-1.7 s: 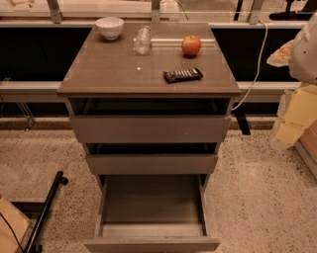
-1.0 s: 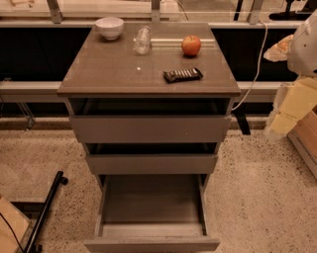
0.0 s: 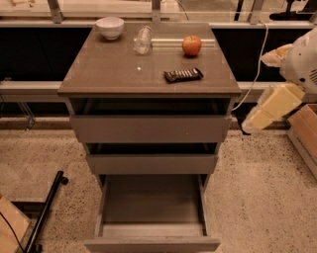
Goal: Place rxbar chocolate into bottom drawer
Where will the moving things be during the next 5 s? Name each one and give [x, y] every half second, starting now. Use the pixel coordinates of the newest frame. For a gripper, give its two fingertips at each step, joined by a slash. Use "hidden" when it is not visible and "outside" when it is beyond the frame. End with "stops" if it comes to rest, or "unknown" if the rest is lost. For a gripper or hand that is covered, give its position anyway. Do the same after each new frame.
robot gripper with yellow fingers: [246, 128]/[263, 59] [234, 116]/[253, 56] [221, 103]/[244, 54] [213, 104]/[238, 58] [199, 99]/[229, 58] [192, 92]/[223, 56] [189, 86]/[222, 53] [182, 84]/[216, 55] [172, 82]/[205, 56] [166, 81]/[199, 60] [167, 82]/[197, 64]

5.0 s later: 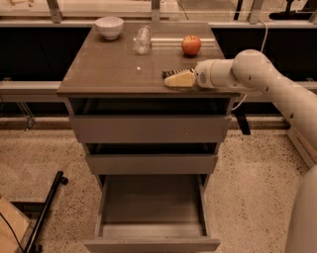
black chocolate rxbar: [181, 75] [176, 74] [176, 70] [178, 65] [180, 59] [186, 74] [193, 88] [197, 102] [196, 115] [195, 128] [194, 140]
robot gripper with yellow fingers: [167, 82]/[197, 64] [174, 78]/[191, 67] [178, 73]/[191, 64] [181, 68]/[193, 58] [184, 62]/[196, 52] [192, 75]/[201, 62] [200, 88]/[206, 73] [205, 101]/[209, 84] [204, 114]/[207, 97] [202, 127]/[205, 111] [200, 140]/[204, 124]

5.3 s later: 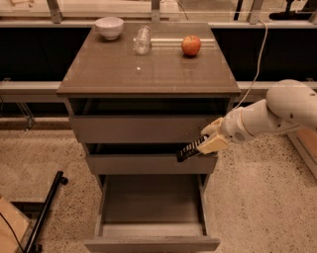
black chocolate rxbar: [193, 148] [193, 150] [182, 164] [170, 178] [166, 183] [162, 187] [159, 191] [156, 192] [153, 195] [151, 198] [150, 203]
robot gripper with yellow fingers: [199, 148]/[203, 132] [199, 150]/[203, 134] [188, 163]/[192, 148] [176, 177]/[180, 163] [171, 183]/[174, 169] [167, 187]/[171, 173] [163, 191]/[167, 177] [160, 192]/[164, 179] [157, 195]/[161, 182] [155, 198]/[159, 186] [154, 204]/[158, 193]

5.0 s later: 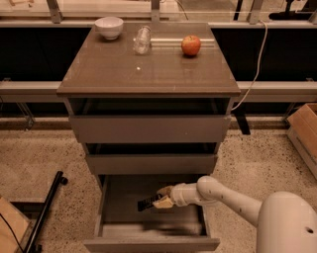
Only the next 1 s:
black chocolate rxbar: [150, 203] [153, 207] [156, 212]
robot gripper with yellow fingers: [154, 204]/[158, 193] [157, 209]/[160, 198] [159, 213]/[163, 203]

